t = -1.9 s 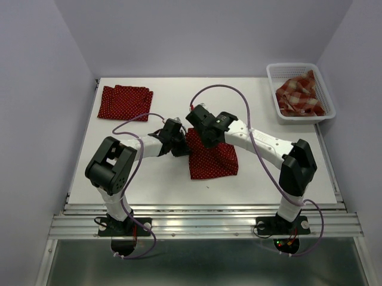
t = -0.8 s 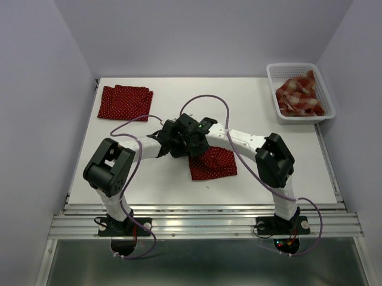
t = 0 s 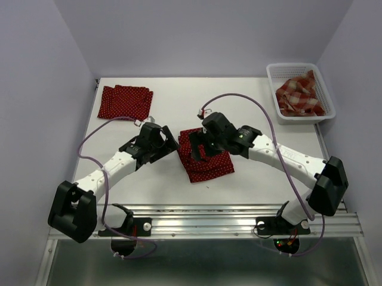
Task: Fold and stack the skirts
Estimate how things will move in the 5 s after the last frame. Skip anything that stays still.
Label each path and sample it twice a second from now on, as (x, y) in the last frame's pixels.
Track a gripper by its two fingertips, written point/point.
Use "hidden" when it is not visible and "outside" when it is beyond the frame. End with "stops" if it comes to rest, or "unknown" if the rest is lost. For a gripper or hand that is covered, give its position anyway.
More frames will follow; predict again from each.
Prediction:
red polka-dot skirt: (204, 155) (204, 155) (204, 155) (201, 152) (197, 147) (197, 145) (197, 144) (195, 143) (193, 143) (191, 145) (189, 146)
robot's left gripper: (162, 155)/(178, 146) (156, 161)/(172, 152) (153, 162)/(170, 153) (151, 162)/(167, 153) (152, 162)/(169, 153) (161, 155)/(177, 148) (175, 148)/(184, 145) (181, 152)/(181, 152) (182, 153)/(182, 153) (178, 156)/(178, 156) (156, 155)/(172, 148)
robot's right gripper: (194, 154)/(212, 147) (195, 155)/(213, 152) (189, 156)/(206, 154) (174, 142)/(190, 141) (172, 124)/(189, 121) (185, 125)/(202, 117) (183, 146)/(198, 141) (177, 142)/(189, 140) (164, 128)/(177, 126) (165, 117)/(180, 114) (172, 117)/(186, 108)

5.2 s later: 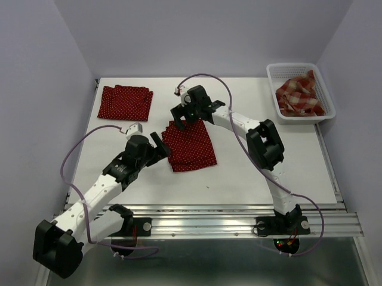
red polka-dot skirt: (189, 146) (191, 149) (201, 164) (203, 165) (206, 163) (200, 152) (181, 129) (155, 112) (146, 103) (137, 100) (134, 102)
robot's left gripper: (152, 156)/(168, 149) (150, 162)/(166, 153) (158, 169)/(174, 162) (169, 174)/(184, 167) (184, 167)/(185, 167) (180, 149)/(180, 149) (168, 117)/(168, 117) (145, 98)/(145, 98) (137, 85)/(137, 85) (126, 82)/(126, 82) (108, 88)/(121, 91)
robot's right gripper: (175, 126)/(188, 116) (185, 133)/(199, 128) (210, 162)/(225, 165) (218, 153)/(234, 157) (221, 151)/(238, 155) (228, 148)/(246, 151) (233, 147)/(253, 150) (236, 148)/(256, 150) (236, 148)/(255, 150) (235, 151)/(254, 152) (234, 147)/(253, 148)

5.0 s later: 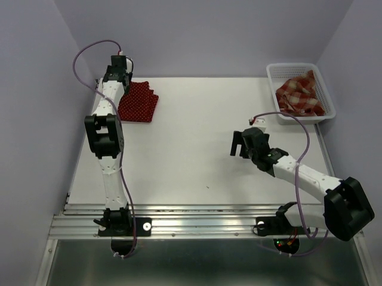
red plaid skirt: (299, 97) (299, 97) (299, 97) (299, 97) (298, 96) (301, 80) (266, 78) (206, 140) (191, 164) stops
robot's left gripper: (108, 88)/(121, 91) (92, 78)/(112, 77) (129, 99)/(147, 92) (140, 114)/(157, 108) (141, 118)/(158, 112) (137, 109)/(154, 104) (140, 117)/(156, 112) (135, 130)/(150, 122) (150, 161)/(165, 153) (176, 204)/(190, 199) (182, 205)/(199, 201)
robot's right gripper: (234, 147)/(253, 148) (240, 122)/(261, 126) (292, 95)/(310, 104) (298, 98)/(317, 103) (297, 102)/(306, 104) (312, 67)/(312, 67) (285, 25)/(285, 25) (233, 95)/(237, 94) (241, 130)/(256, 134) (236, 152)/(249, 155) (235, 151)/(248, 154)

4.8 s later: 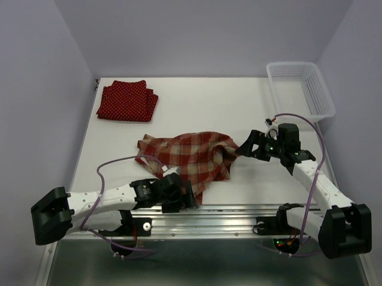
red plaid skirt: (189, 164) (189, 163) (189, 163) (188, 161) (188, 159) (199, 138) (203, 117) (205, 134) (202, 145) (206, 128) (207, 136)
robot's left gripper: (179, 209)/(197, 206) (190, 205)/(191, 204) (190, 194)/(190, 194) (186, 190)/(186, 190) (185, 188)/(185, 188) (166, 146)/(166, 146) (126, 99)/(126, 99) (112, 88)/(112, 88) (157, 100)/(157, 100) (166, 86)/(166, 86) (159, 102)/(159, 102)
robot's right gripper: (235, 151)/(248, 154) (235, 151)/(248, 154) (235, 150)/(247, 152) (232, 148)/(241, 150) (233, 149)/(233, 149) (249, 110)/(249, 110) (282, 86)/(282, 86) (294, 100)/(294, 100) (253, 122)/(253, 122) (250, 99)/(250, 99) (256, 103)/(256, 103)

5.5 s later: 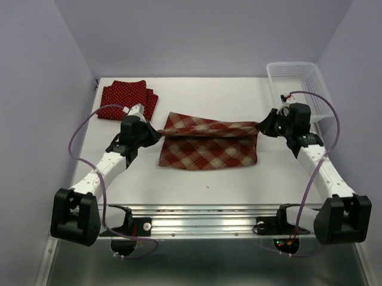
red plaid skirt: (208, 143) (209, 145) (209, 146) (209, 147) (210, 147) (210, 147) (210, 147) (210, 147) (212, 145) (216, 144) (217, 143)
robot's left gripper: (159, 135)/(159, 135) (166, 153)/(166, 153) (160, 165)/(168, 161) (161, 148)/(177, 141) (172, 166)/(187, 160) (173, 166)/(188, 161) (159, 147)/(176, 140) (165, 152)/(173, 149) (173, 148)/(174, 147) (178, 148)/(179, 148) (183, 151)/(184, 151)
robot's right gripper: (257, 126)/(257, 126) (254, 155)/(254, 155) (254, 160)/(265, 165) (245, 141)/(257, 146) (236, 158)/(248, 166) (239, 154)/(253, 160) (251, 144)/(268, 150) (248, 150)/(265, 156) (252, 153)/(258, 155) (257, 148)/(259, 149) (254, 130)/(256, 130)

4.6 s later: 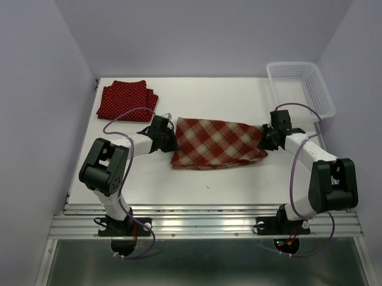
red plaid skirt: (216, 144) (217, 143) (209, 146) (206, 147) (204, 148) (203, 150) (201, 150) (199, 150) (198, 150) (196, 149) (195, 150)
robot's left gripper: (179, 149)/(180, 148) (183, 151)/(184, 151) (185, 151)/(186, 151) (186, 151)/(187, 151) (186, 152)/(187, 151) (184, 152)/(184, 152) (166, 149)/(181, 144) (172, 136)/(189, 132) (188, 137)/(204, 135) (185, 137)/(199, 134) (185, 130)/(201, 128)
robot's right gripper: (258, 146)/(260, 147) (252, 130)/(254, 130) (224, 132)/(226, 131) (206, 138)/(207, 137) (195, 144)/(197, 144) (183, 146)/(196, 140) (185, 129)/(203, 121) (197, 155)/(212, 144) (191, 163)/(203, 149) (190, 178)/(199, 164) (193, 160)/(209, 150)

